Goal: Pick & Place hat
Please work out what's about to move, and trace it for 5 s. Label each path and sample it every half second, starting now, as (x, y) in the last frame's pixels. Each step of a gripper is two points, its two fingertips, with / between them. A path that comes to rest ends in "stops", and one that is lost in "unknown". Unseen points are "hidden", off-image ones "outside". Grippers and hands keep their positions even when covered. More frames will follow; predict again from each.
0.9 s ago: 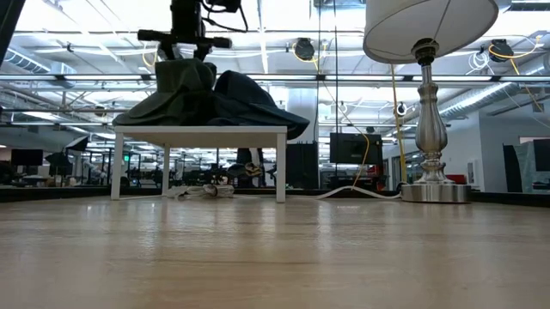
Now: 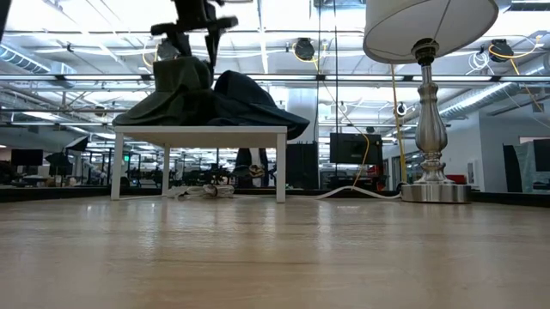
robot's left gripper: (194, 65)/(214, 63) (202, 97)/(222, 98) (205, 68)/(225, 63) (205, 12)/outside outside outside (155, 60)/(137, 34) (144, 90)/(125, 70) (146, 77)/(128, 56) (139, 78)/(120, 57) (137, 76)/(117, 53)
robot's right gripper: outside outside outside outside outside outside/(392, 33) (505, 55)/(449, 89) (520, 96)/(463, 118) (527, 89)/(468, 110) (506, 79)/(460, 99) (509, 58)/(463, 82)

